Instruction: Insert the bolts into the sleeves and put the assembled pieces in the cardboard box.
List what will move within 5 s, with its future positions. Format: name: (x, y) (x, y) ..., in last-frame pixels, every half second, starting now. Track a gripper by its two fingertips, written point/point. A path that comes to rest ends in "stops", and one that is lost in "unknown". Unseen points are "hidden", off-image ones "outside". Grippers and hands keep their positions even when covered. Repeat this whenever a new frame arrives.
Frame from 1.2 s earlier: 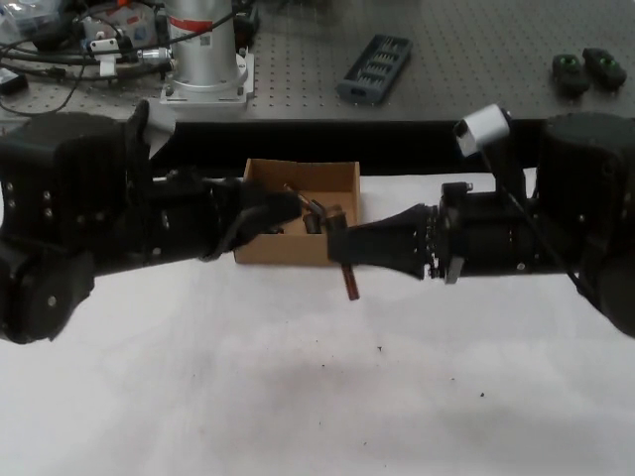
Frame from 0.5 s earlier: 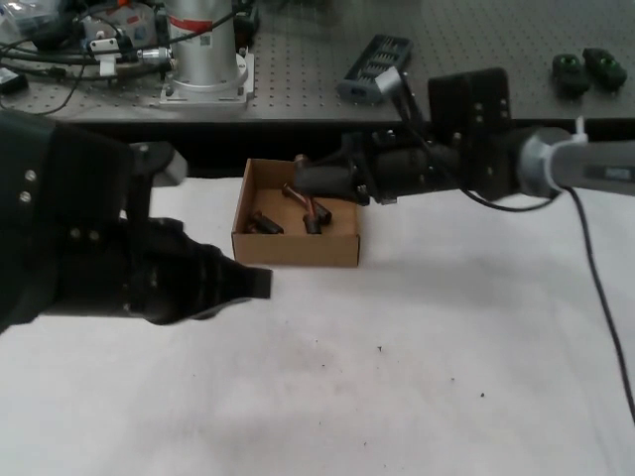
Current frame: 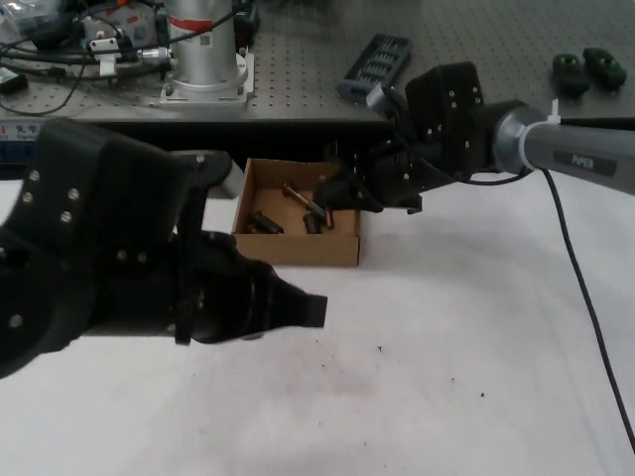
bolt with black sleeve: (326, 201) (319, 212) (316, 220) stops
bolt with black sleeve: (314, 230) (310, 230) (295, 233) stops
robot's left gripper: (294, 313)/(295, 313) (284, 274)/(285, 274) (288, 276)/(289, 276) (279, 177)/(280, 177) (58, 73)/(60, 73) (161, 366)/(162, 367) (138, 440)/(139, 441) (140, 430)/(141, 431) stops
robot's right gripper: (318, 192)/(324, 196) (309, 181)/(328, 194) (309, 154)/(325, 166) (360, 157)/(367, 158) (452, 126)/(459, 125) (499, 315)/(505, 313) (523, 396)/(526, 394) (549, 377)/(552, 376) (551, 373)/(554, 372) stops

